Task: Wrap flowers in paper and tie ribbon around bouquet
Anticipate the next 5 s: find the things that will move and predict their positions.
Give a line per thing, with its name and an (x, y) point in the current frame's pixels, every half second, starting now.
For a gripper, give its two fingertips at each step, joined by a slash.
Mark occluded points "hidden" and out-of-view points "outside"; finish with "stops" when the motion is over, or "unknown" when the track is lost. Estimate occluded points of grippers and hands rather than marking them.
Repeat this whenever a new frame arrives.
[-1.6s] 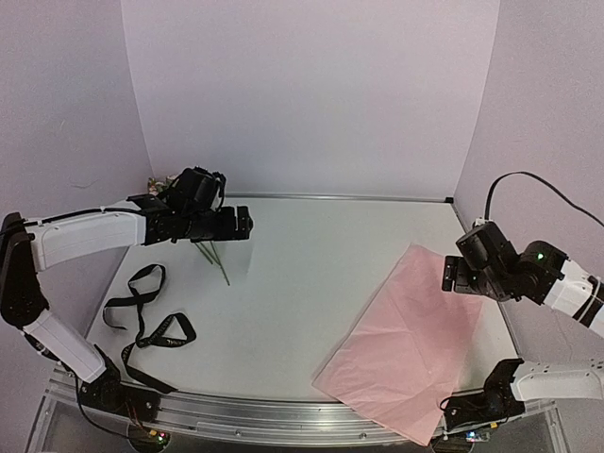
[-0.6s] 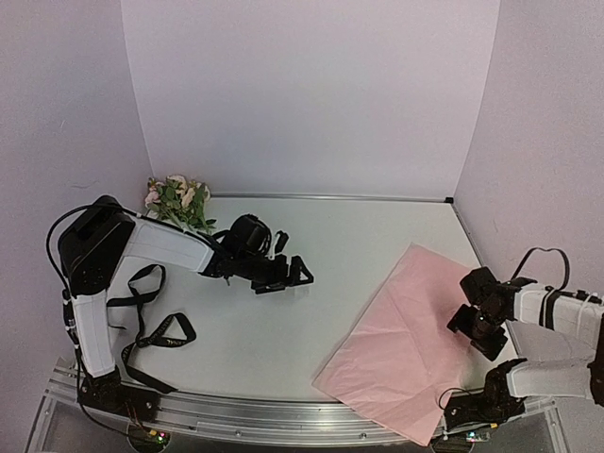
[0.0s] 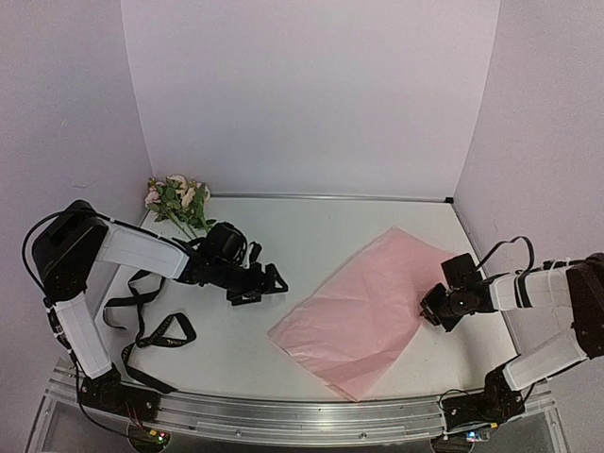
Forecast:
pink wrapping paper: (363, 310) (341, 301) (318, 291) (323, 301) (321, 304) (321, 304) (321, 304) (321, 304) (320, 304) (318, 303) (310, 300)
left gripper: (261, 300)/(288, 289) (244, 311)/(269, 296) (227, 321)/(250, 302) (225, 314)/(251, 300) (230, 312)/(256, 299) (239, 313)/(261, 303) (249, 313)/(262, 306) (240, 313)/(257, 306) (240, 314)/(257, 307) (252, 317)/(261, 312) (257, 311)/(260, 309)
right gripper: (421, 312)/(424, 316) (396, 295)/(399, 298) (372, 278)/(374, 281) (372, 276)/(389, 281) (373, 308)/(404, 313) (365, 334)/(390, 337) (360, 332)/(375, 336) (357, 332)/(375, 336) (353, 331)/(372, 336) (349, 331)/(367, 335) (339, 328)/(360, 333)

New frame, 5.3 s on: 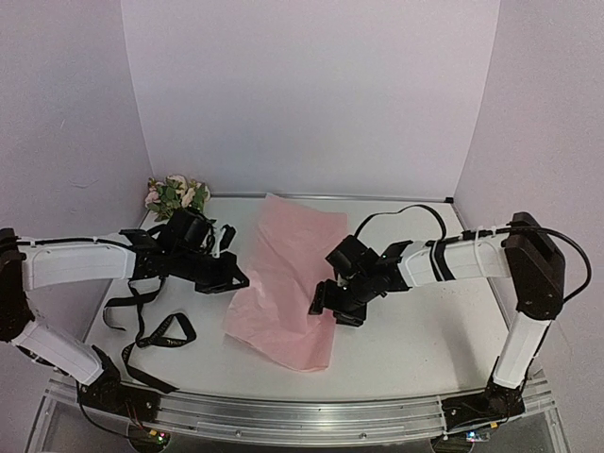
pink wrapping paper: (290, 285) (292, 281) (300, 286) (308, 292) (315, 296) (322, 303) (328, 311) (328, 312) (325, 309) (322, 306) (326, 298)
left gripper: (247, 286)/(249, 283) (257, 274)/(260, 271) (265, 278)/(268, 275) (272, 282)/(274, 280) (275, 289)/(277, 286) (272, 297)/(275, 294) (269, 304)/(272, 301) (264, 308)/(270, 300) (251, 314)/(266, 295) (242, 328)/(263, 311) (252, 322)/(270, 315)
right gripper: (310, 313)/(336, 320) (310, 297)/(345, 308) (300, 265)/(336, 278) (294, 289)/(312, 302) (293, 319)/(309, 337) (273, 336)/(295, 358) (253, 348)/(281, 372) (261, 346)/(283, 364) (279, 335)/(290, 345) (304, 318)/(309, 322) (337, 299)/(342, 303)

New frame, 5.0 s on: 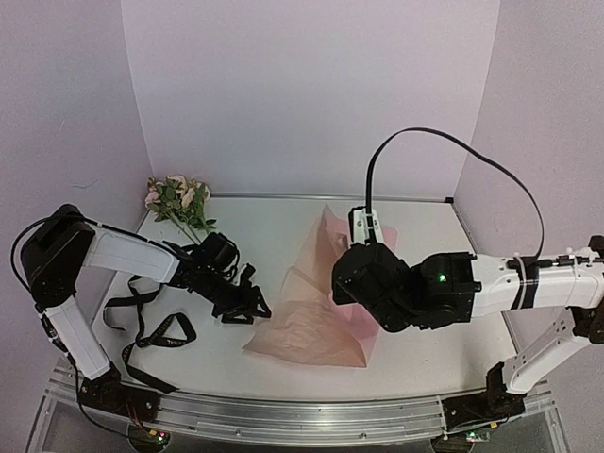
pink wrapping paper: (327, 297) (332, 290) (338, 283) (344, 276) (339, 278) (336, 286) (333, 285) (324, 281) stops
left gripper: (253, 322)/(271, 315) (264, 308)/(280, 301) (275, 294)/(289, 288) (286, 279)/(299, 274) (272, 267)/(285, 263) (267, 272)/(278, 268) (263, 266)/(274, 261) (260, 244)/(273, 241) (254, 241)/(272, 237) (244, 255)/(258, 251) (235, 268)/(243, 265)
right gripper: (340, 298)/(344, 302) (362, 307)/(367, 311) (384, 317)/(389, 320) (406, 326)/(411, 329) (391, 347)/(397, 350) (399, 351)/(409, 356) (402, 347)/(431, 353) (391, 340)/(417, 344) (368, 312)/(394, 315) (365, 308)/(391, 310) (361, 304)/(387, 305)

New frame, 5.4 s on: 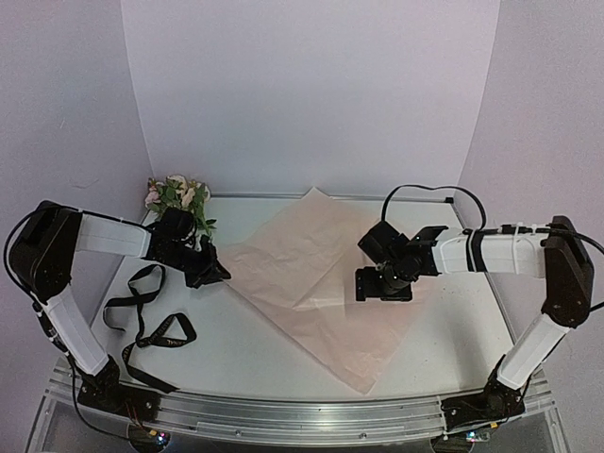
pink wrapping paper: (327, 281) (316, 293) stops
left gripper: (227, 279)/(231, 277) (206, 291)/(217, 286) (179, 247)/(204, 232) (178, 241)/(213, 225) (185, 237)/(212, 225) (183, 239)/(208, 228) (182, 237)/(215, 223) (189, 237)/(227, 221) (185, 240)/(224, 227) (179, 240)/(216, 230) (175, 245)/(208, 233)

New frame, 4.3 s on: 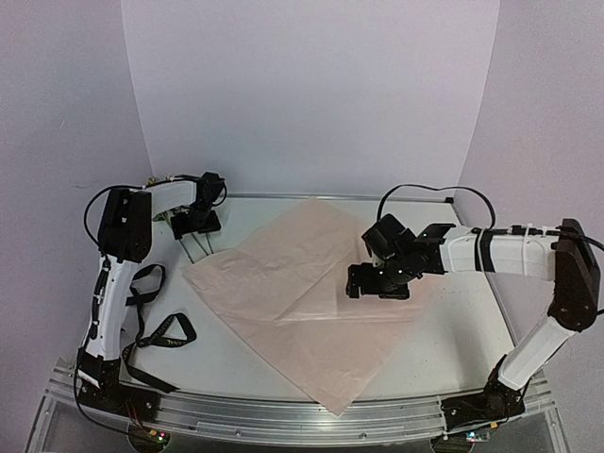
pink wrapping paper: (314, 295) (314, 295) (314, 295) (313, 296) (312, 299) (314, 303) (316, 307) stops
two-bloom cream flower stem: (184, 210) (181, 210) (178, 210) (181, 204) (187, 197) (190, 205) (192, 211) (192, 211) (192, 211) (192, 211) (209, 204)
pink flower stem: (168, 214) (168, 214) (170, 213) (178, 204) (194, 186) (248, 190) (305, 200) (316, 220) (326, 238) stops
leafy peach flower stem: (201, 220) (196, 220) (189, 219) (189, 206) (203, 182) (255, 185) (311, 193) (332, 227) (351, 258) stops
left gripper: (180, 239)/(219, 229) (176, 244)/(211, 232) (180, 242)/(197, 236) (185, 227)/(191, 226) (195, 205)/(201, 205) (249, 208)/(254, 207) (305, 217)/(311, 215) (253, 220)/(271, 211) (205, 224)/(235, 208) (197, 225)/(213, 218) (207, 219)/(214, 217)
right gripper: (350, 297)/(382, 297) (352, 303)/(383, 303) (351, 318)/(380, 316) (344, 335)/(371, 330) (339, 343)/(366, 339) (358, 323)/(386, 323) (378, 300)/(408, 304) (377, 306)/(405, 309) (376, 312)/(403, 313) (370, 312)/(396, 313) (371, 307)/(397, 309)

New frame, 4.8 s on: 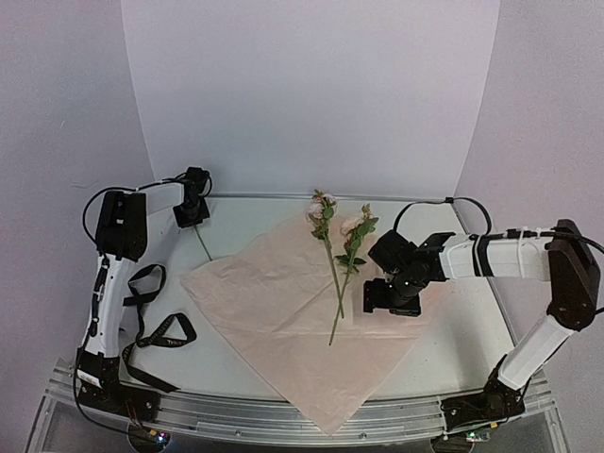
pink wrapping paper: (316, 309) (316, 309) (316, 309) (316, 309) (316, 309) (316, 309) (316, 309) (316, 309) (316, 309) (316, 307) (314, 295)
two-bloom cream flower stem: (192, 211) (235, 193) (277, 176) (290, 212) (303, 248) (307, 259) stops
left gripper: (192, 226)/(199, 224) (230, 208)/(236, 206) (269, 191)/(274, 188) (288, 223)/(294, 219) (308, 255)/(315, 251) (297, 271)/(309, 265) (268, 280)/(287, 271) (244, 285)/(270, 273) (245, 282)/(271, 270) (251, 281)/(272, 273) (280, 294)/(282, 283)
right gripper: (366, 311)/(393, 312) (377, 301)/(403, 303) (389, 290)/(414, 294) (384, 295)/(409, 299) (380, 299)/(405, 303) (379, 318)/(405, 324) (381, 345)/(409, 356) (377, 365)/(405, 382) (361, 366)/(379, 387) (368, 362)/(371, 366) (358, 332)/(361, 336)

